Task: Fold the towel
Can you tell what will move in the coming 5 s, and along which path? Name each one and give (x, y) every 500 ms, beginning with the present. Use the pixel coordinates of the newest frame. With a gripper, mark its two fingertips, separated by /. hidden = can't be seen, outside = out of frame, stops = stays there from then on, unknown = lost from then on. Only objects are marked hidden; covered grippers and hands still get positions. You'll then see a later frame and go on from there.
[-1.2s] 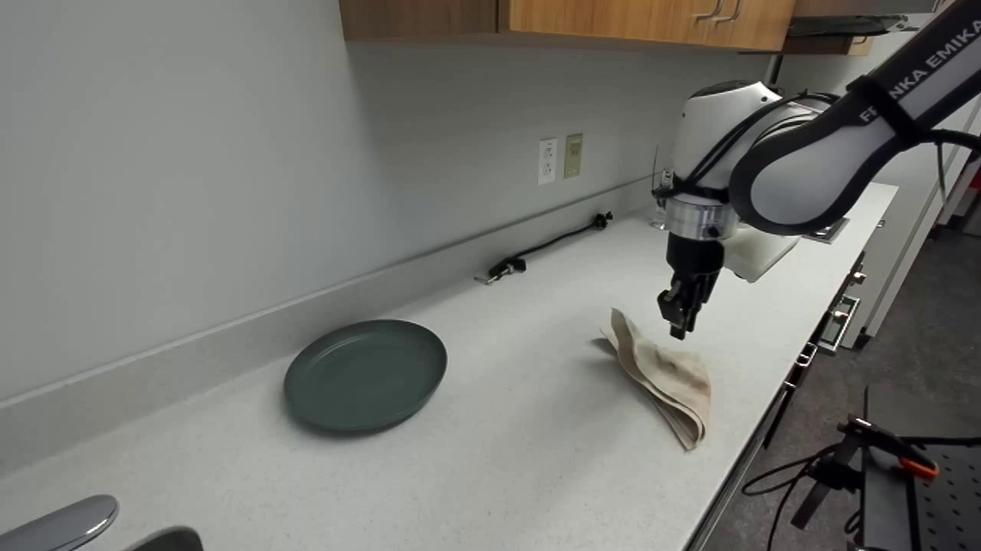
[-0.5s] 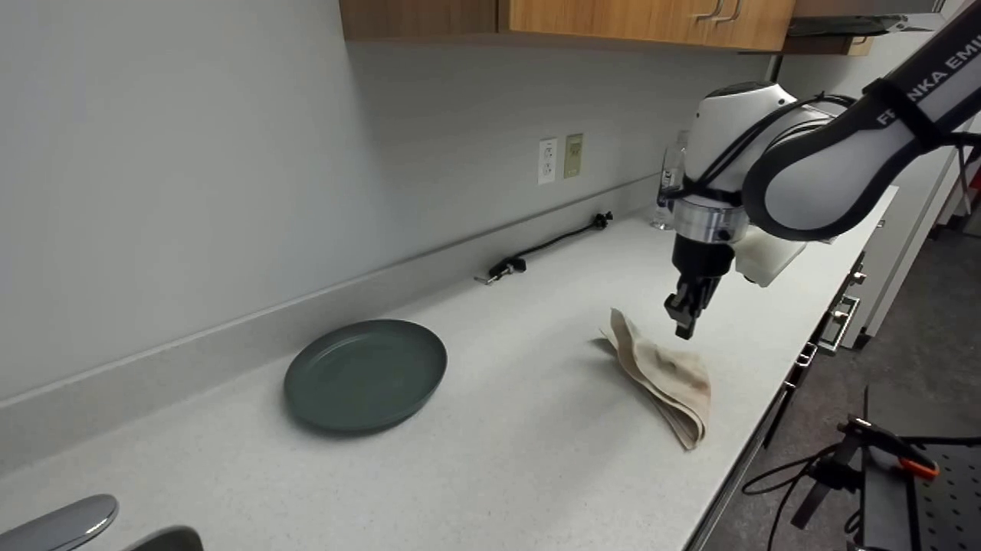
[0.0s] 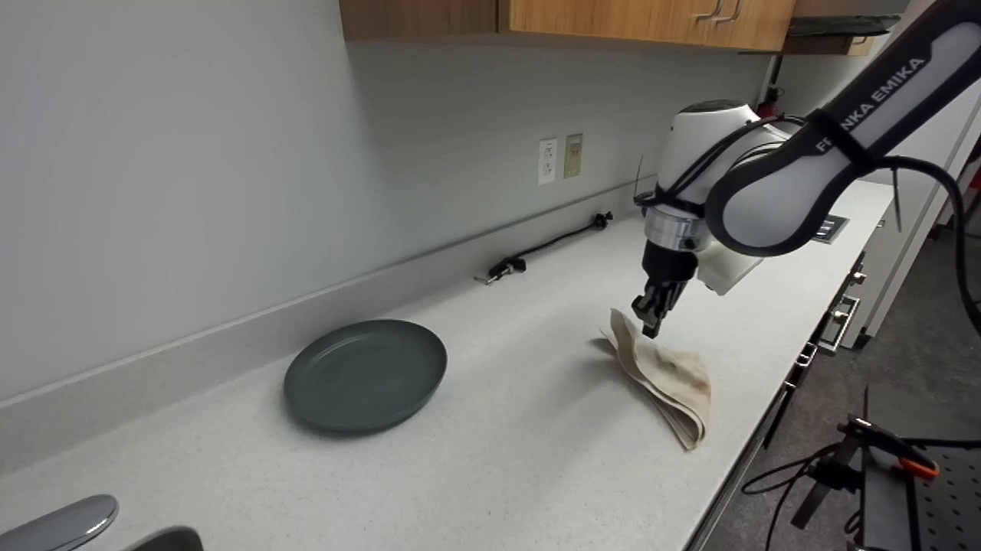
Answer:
gripper: (649, 334)/(649, 334) (623, 342)/(623, 343) (626, 346)/(625, 346) (629, 343)/(629, 344) (660, 333)/(659, 333) (701, 309)/(700, 310) (728, 288)/(727, 289) (741, 270)/(732, 282) (752, 241)/(737, 254) (753, 235)/(738, 246) (753, 234)/(738, 245)

